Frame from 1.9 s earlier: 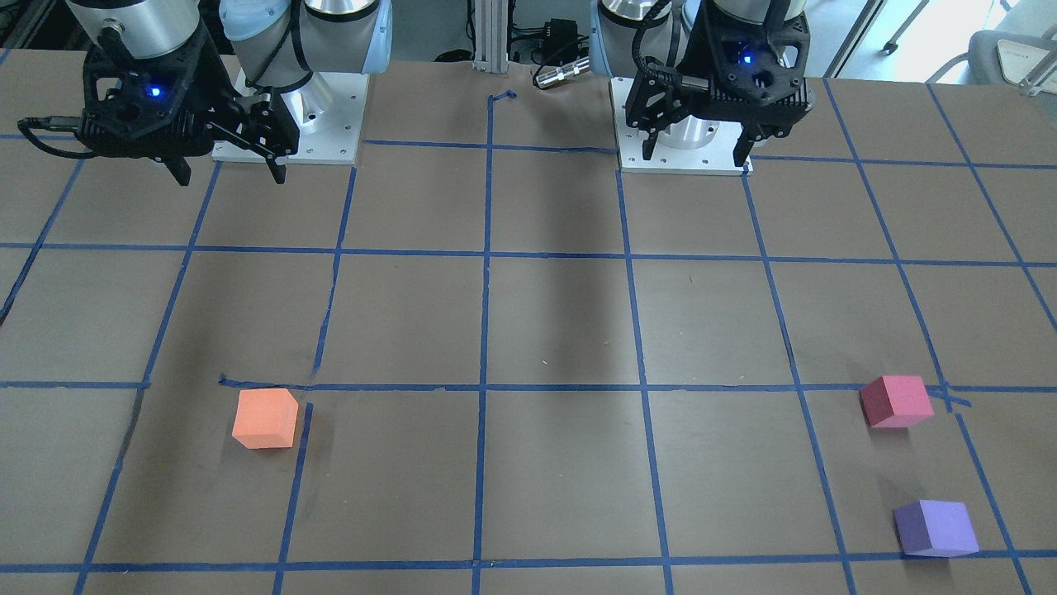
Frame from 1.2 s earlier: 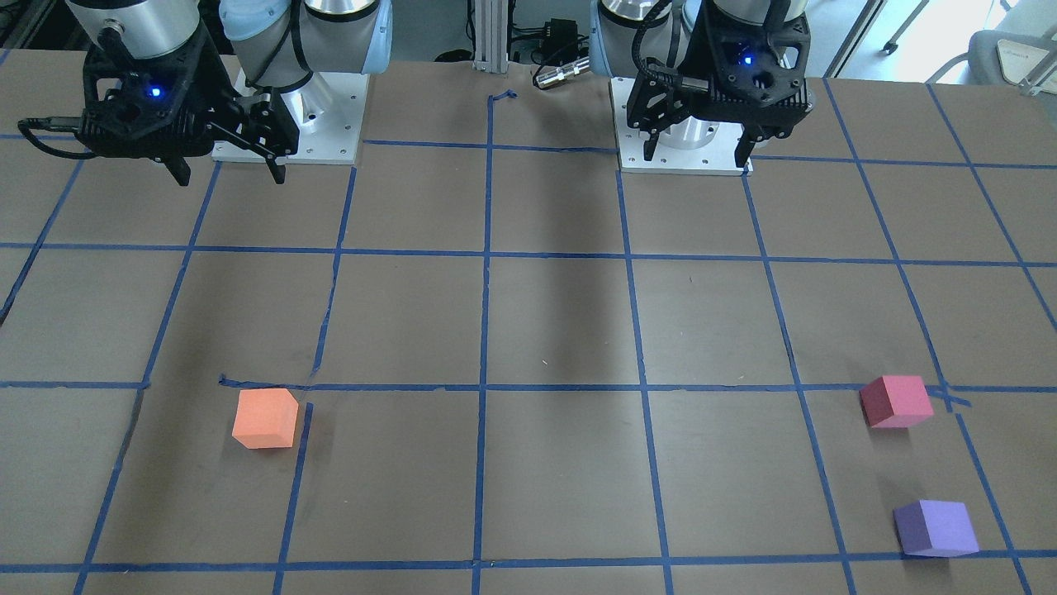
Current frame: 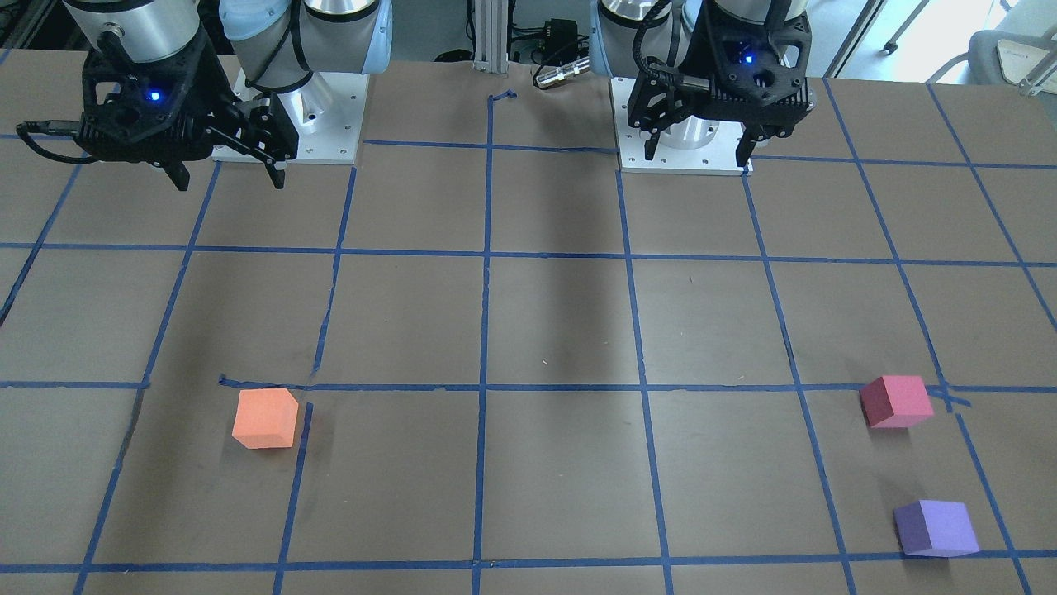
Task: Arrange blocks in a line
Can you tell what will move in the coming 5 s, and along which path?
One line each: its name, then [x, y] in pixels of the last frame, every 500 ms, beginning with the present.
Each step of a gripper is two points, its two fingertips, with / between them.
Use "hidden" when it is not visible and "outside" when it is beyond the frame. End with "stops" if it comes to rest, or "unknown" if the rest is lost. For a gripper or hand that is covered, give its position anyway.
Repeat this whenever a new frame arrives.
orange block: [264, 418] [264, 418] [264, 418] [264, 418] [264, 418] [266, 418] [287, 424] [309, 429] [355, 432] [453, 428] [520, 422]
robot's right gripper: [278, 184]/[190, 186] [282, 244]/[196, 247] [285, 340]/[204, 349] [283, 397]/[208, 406] [271, 421]/[201, 428] [287, 419]/[221, 426] [293, 415]/[237, 421] [296, 425]/[256, 429] [378, 424]/[338, 425] [485, 414]/[447, 413] [535, 413]/[498, 410]

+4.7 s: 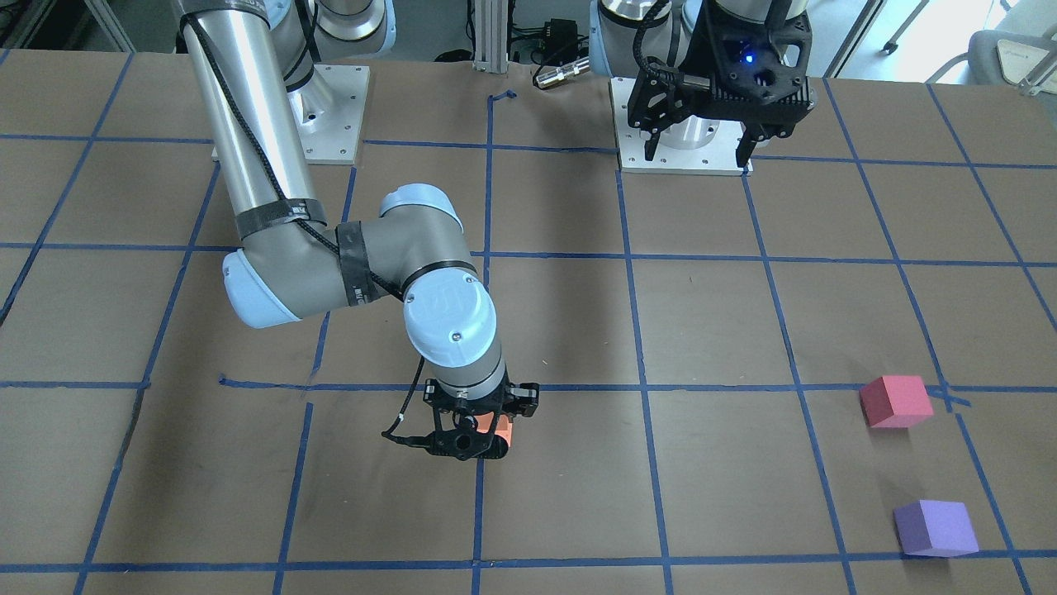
orange block: [486, 426] [538, 419] [577, 413] [593, 409] [609, 405] [619, 402] stops
robot's left gripper: [739, 163]/[655, 157] [738, 163]/[655, 158] [739, 163]/[656, 157] [739, 162]/[656, 157] [741, 162]/[658, 157] [742, 163]/[659, 158] [733, 204]/[652, 199] [694, 302]/[623, 298] [671, 375]/[606, 363] [658, 397]/[597, 383] [649, 413]/[590, 398]
robot's right gripper: [509, 416]/[471, 414] [549, 412]/[513, 409] [613, 410]/[577, 406] [633, 405]/[597, 399] [656, 405]/[596, 394] [633, 410]/[570, 397] [561, 416]/[493, 407] [432, 414]/[357, 422] [297, 326]/[213, 341] [259, 223]/[166, 233] [254, 225]/[160, 233]

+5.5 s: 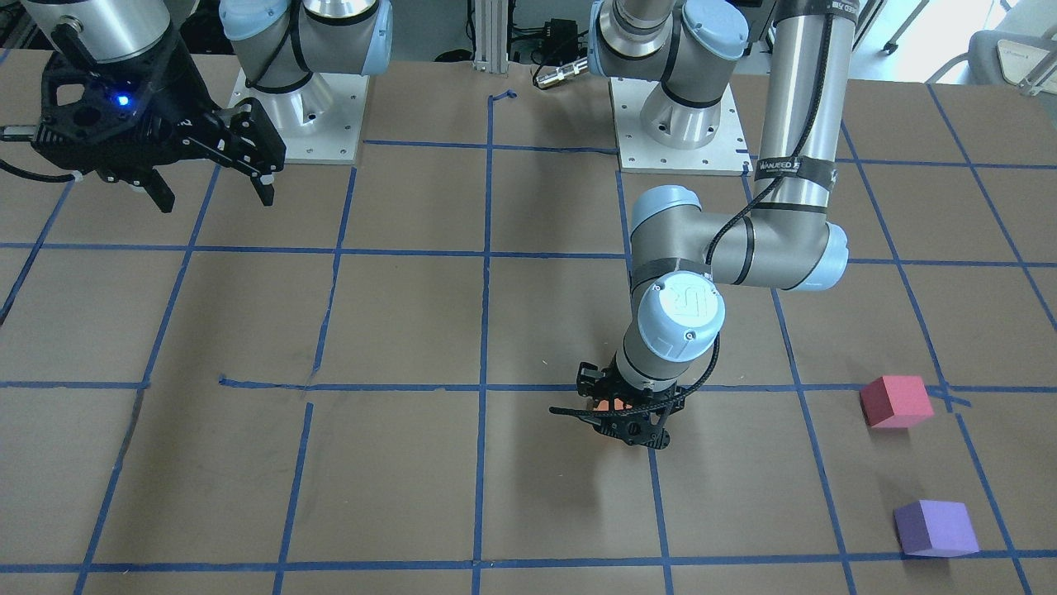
orange block: [619, 402] [690, 431] [761, 458] [835, 461] [910, 463] [937, 465] [932, 465] [927, 466] [923, 466] stops
robot's left gripper: [640, 413]/[596, 402] [651, 420]/[617, 413] [774, 463]/[737, 459] [885, 476]/[846, 473] [941, 478]/[900, 474] [966, 469]/[928, 467] [952, 471]/[916, 469] [944, 475]/[910, 472] [938, 473]/[904, 471] stops
robot's right gripper: [267, 201]/[174, 206] [270, 181]/[179, 185] [269, 178]/[178, 181] [269, 180]/[177, 183] [269, 181]/[178, 184] [273, 186]/[184, 189] [272, 188]/[182, 192] [273, 188]/[183, 191] [273, 188]/[184, 191] [275, 189]/[186, 192] [279, 191]/[193, 195]

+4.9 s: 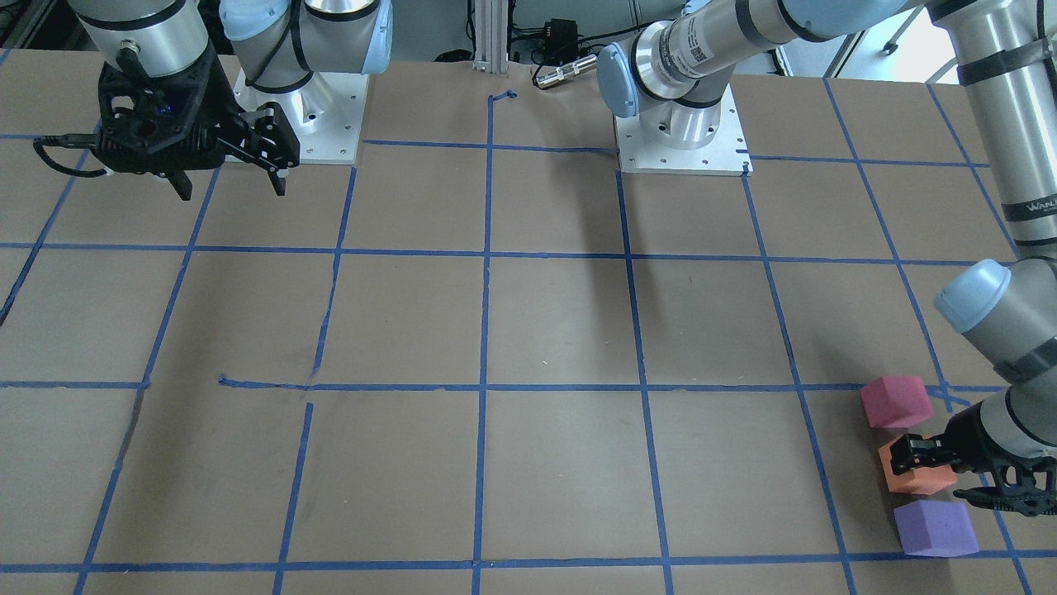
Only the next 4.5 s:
robot's left gripper: [932, 473]/[899, 470] [928, 474]/[895, 471] [951, 475]/[891, 470] [991, 460]/[924, 454] [1022, 355]/[948, 348] [999, 248]/[924, 242] [925, 241]/[855, 246] [811, 209]/[733, 213] [772, 194]/[693, 194] [764, 196]/[685, 195]

